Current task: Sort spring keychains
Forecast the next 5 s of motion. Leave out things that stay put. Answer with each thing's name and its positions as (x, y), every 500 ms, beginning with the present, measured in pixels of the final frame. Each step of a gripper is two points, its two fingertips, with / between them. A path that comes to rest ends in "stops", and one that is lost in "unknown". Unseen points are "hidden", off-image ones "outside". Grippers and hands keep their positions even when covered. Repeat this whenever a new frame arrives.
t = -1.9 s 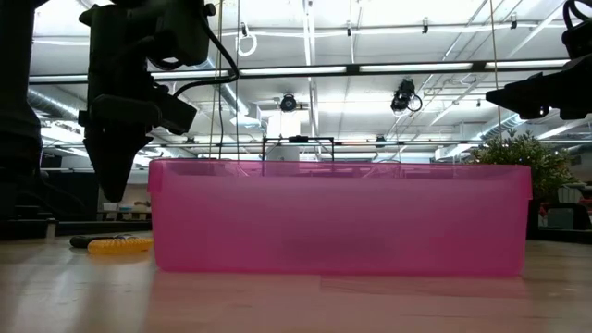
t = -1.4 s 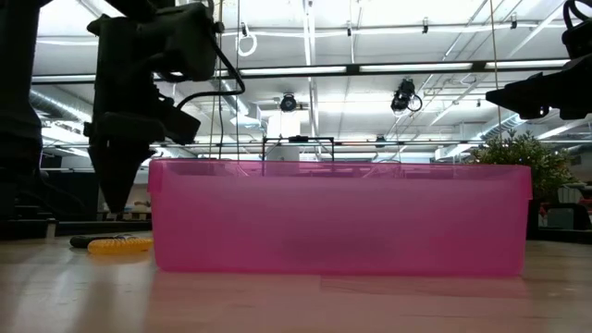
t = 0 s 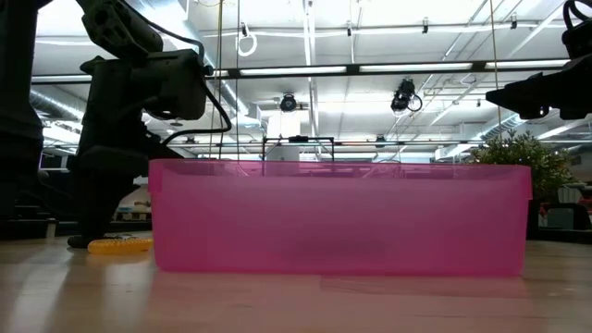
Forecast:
black spring keychain: (95, 241) (95, 241) (95, 241) (95, 241) (95, 241) (95, 241) (95, 241) (105, 238) (117, 234) (129, 227) (140, 210)
robot's left gripper: (91, 247)/(95, 251) (92, 247)/(95, 252) (91, 247)/(95, 252) (89, 251)/(89, 251) (88, 251)/(88, 251) (88, 251)/(88, 251) (88, 251)/(88, 251) (99, 244)/(99, 244) (126, 230)/(126, 231) (128, 220)/(128, 220) (146, 200)/(146, 200)

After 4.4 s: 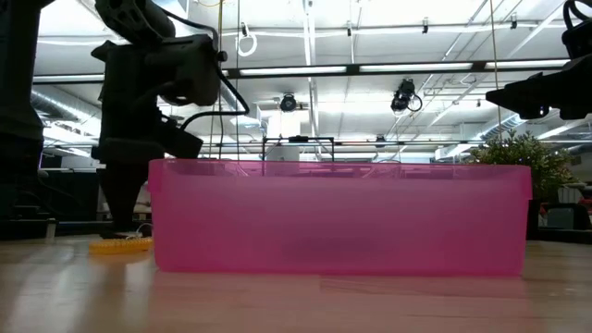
black spring keychain: (127, 230) (138, 213) (149, 196) (166, 174) (186, 141) (200, 135) (211, 100) (231, 70) (246, 42) (248, 16) (245, 4)
robot's left gripper: (123, 226)/(123, 226) (144, 201)/(144, 201) (150, 190)/(151, 190) (166, 172)/(166, 172) (185, 137)/(185, 137) (197, 131)/(197, 131) (210, 100)/(210, 100) (232, 73)/(232, 73) (247, 48)/(247, 48) (255, 17)/(255, 17) outside

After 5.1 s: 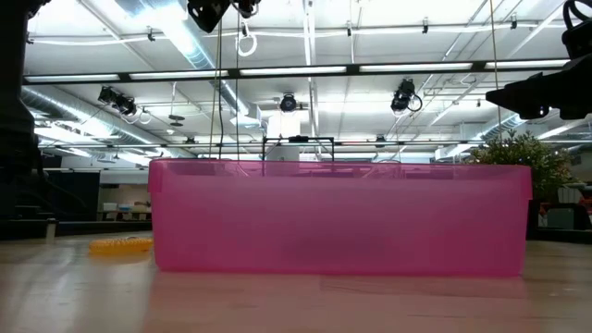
black spring keychain: (244, 2) hidden (285, 4) (271, 15) (257, 26) (247, 37) (253, 44) (262, 27) (277, 62) (280, 64) (284, 68)
robot's left gripper: outside outside outside (273, 8)/(273, 8) (271, 31)/(271, 31) (253, 45)/(253, 45) (256, 53)/(256, 53) (263, 39)/(263, 39) (276, 63)/(276, 63) (280, 69)/(280, 69) (284, 71)/(284, 71)

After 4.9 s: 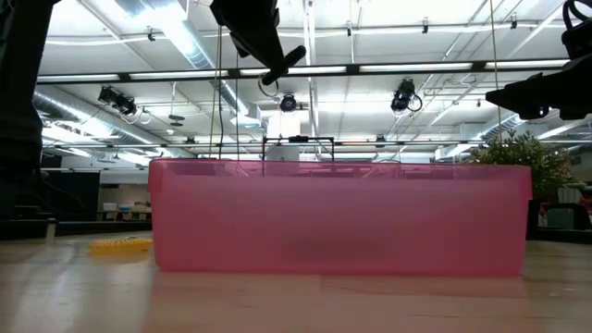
black spring keychain: (282, 68) (293, 72) (302, 76) hidden hidden hidden hidden hidden hidden hidden hidden
robot's left gripper: (283, 71)/(283, 71) (288, 70)/(288, 69) (294, 70)/(294, 61) (293, 73)/(294, 57) (293, 73)/(293, 57) (278, 81)/(276, 66) (250, 87)/(243, 75) (226, 82)/(217, 73) (192, 82)/(180, 73) (162, 80)/(146, 72) (149, 73)/(132, 62)

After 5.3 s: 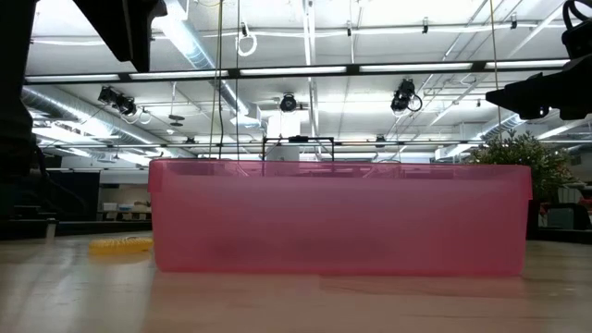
robot's left gripper: (143, 70)/(125, 59) (122, 84)/(96, 76) (94, 78)/(56, 66) (69, 100)/(26, 94) (61, 100)/(16, 92) (71, 102)/(27, 96) (78, 102)/(37, 96) (77, 104)/(37, 98) (55, 104)/outside (18, 108)/outside outside

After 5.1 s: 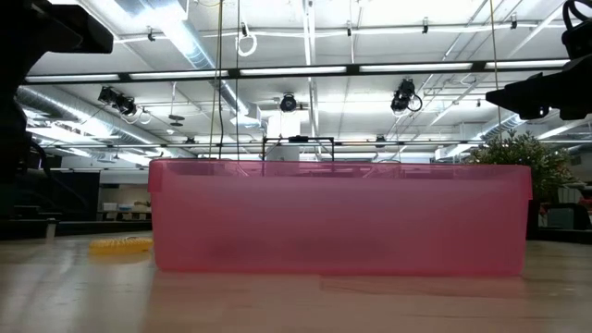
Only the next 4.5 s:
robot's left gripper: outside outside (11, 110)/outside (18, 111)/outside (27, 112)/outside (39, 137)/outside (56, 139)/outside (34, 138)/outside outside outside

